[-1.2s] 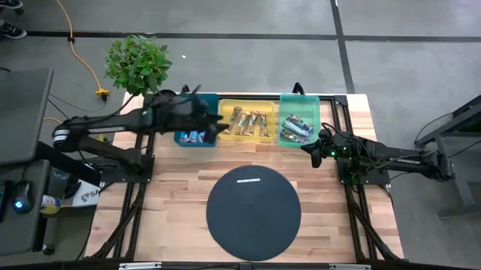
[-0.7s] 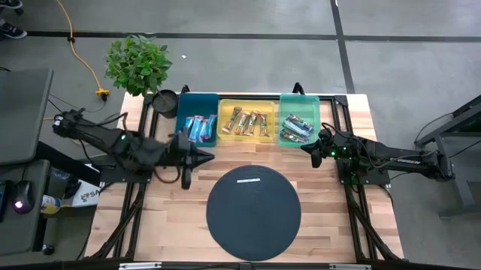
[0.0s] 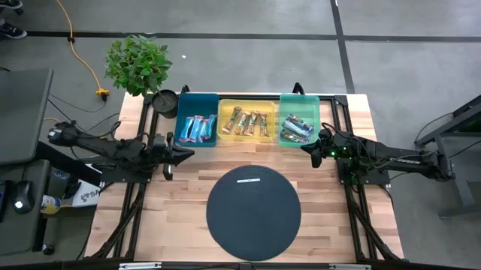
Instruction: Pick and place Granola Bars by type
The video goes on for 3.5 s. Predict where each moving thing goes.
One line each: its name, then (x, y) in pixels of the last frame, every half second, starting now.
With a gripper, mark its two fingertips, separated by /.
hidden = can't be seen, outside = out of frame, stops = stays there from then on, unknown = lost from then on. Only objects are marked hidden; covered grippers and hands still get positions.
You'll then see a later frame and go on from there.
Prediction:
robot's right gripper: (300, 148)/(300, 148) (300, 148)/(300, 148) (300, 148)/(300, 148) (300, 155)/(300, 155) (307, 156)/(307, 156) stops

